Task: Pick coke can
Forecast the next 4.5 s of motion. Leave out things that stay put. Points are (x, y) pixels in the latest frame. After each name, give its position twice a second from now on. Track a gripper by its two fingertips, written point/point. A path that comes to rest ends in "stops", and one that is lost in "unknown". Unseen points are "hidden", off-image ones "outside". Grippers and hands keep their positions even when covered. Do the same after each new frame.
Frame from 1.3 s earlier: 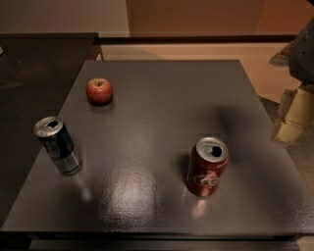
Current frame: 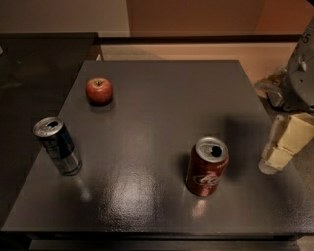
red coke can: (207, 167) (207, 167) (207, 167) (207, 167) (207, 167) (207, 167) (207, 167) (207, 165) (210, 152) (218, 129)
robot gripper: (256, 85)/(265, 170) (243, 98)/(253, 187) (230, 110)/(240, 205) (220, 116)/(230, 210) (210, 122)/(220, 215) (207, 129)/(211, 202) (203, 136)/(203, 189) (202, 138)/(197, 178) (207, 124)/(201, 163) (218, 98)/(207, 140)

